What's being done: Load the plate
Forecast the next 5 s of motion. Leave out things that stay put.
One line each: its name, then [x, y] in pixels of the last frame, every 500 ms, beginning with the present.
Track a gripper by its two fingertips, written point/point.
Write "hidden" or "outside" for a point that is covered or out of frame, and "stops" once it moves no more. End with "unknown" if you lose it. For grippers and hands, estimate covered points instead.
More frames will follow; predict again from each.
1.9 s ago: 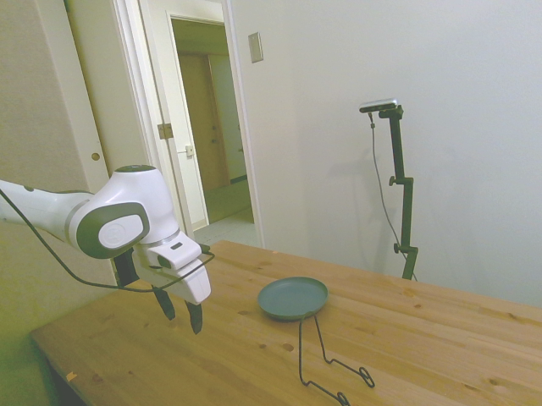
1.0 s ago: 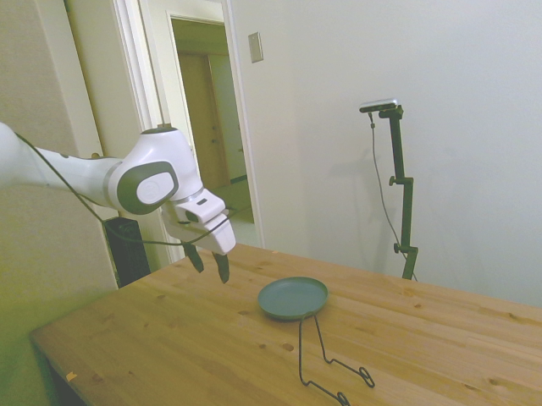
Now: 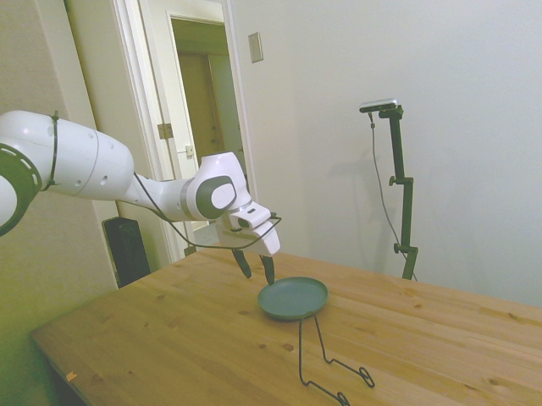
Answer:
teal plate: [293, 299] [293, 299] [293, 299] [293, 299] [293, 299] [293, 299] [294, 299] [296, 303] [296, 305] [275, 290] [259, 272]
gripper: [269, 279]/[249, 273] [275, 288]/[256, 283] [273, 293]/[254, 288] [273, 290]/[255, 286] [277, 294]/[259, 290] [277, 295]/[260, 290] [276, 296]/[264, 293] [274, 294]/[270, 293] [273, 292]/[273, 292] [256, 271]/[256, 271] [236, 244]/[236, 244]

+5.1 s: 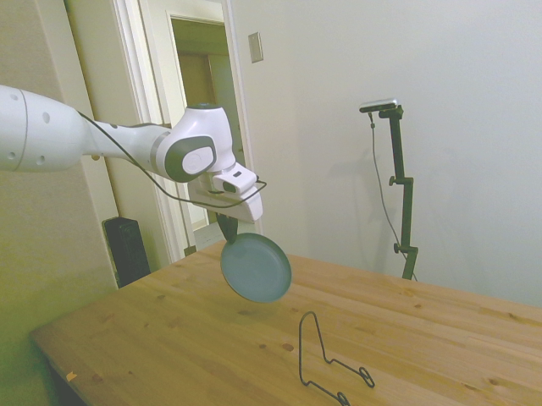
teal plate: [256, 268] [237, 248] [235, 248] [251, 247] [266, 245] [305, 248] [320, 267] [335, 283] [335, 293] [317, 304] [320, 311]
gripper: [232, 240]/[232, 240] [216, 215]/[216, 215] [209, 215]/[209, 215] [222, 217]/[222, 217] [233, 211]/[233, 211] [272, 208]/[272, 208] [292, 225]/[292, 225] [305, 240]/[305, 240] [309, 252]/[309, 252] [289, 264]/[289, 264] [290, 266]/[290, 266]

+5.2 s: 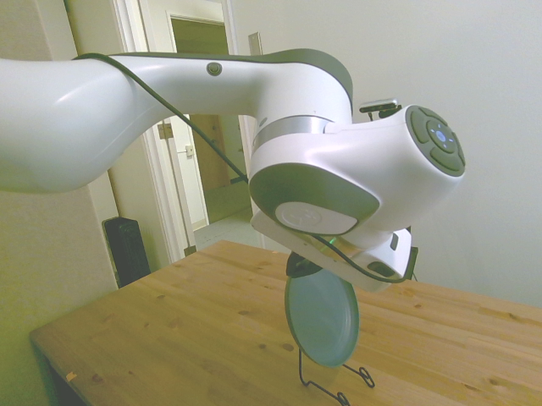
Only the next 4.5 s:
teal plate: [322, 313] [323, 320] [323, 327] [323, 334] [323, 340] [326, 346] stops
gripper: [291, 271]/[291, 271] [293, 279]/[293, 279] [294, 288]/[294, 288] [293, 298]/[293, 298] [293, 303]/[293, 303] [294, 308]/[294, 308] [294, 312]/[294, 312] [290, 320]/[290, 320] [295, 321]/[285, 317] [301, 277]/[268, 269]

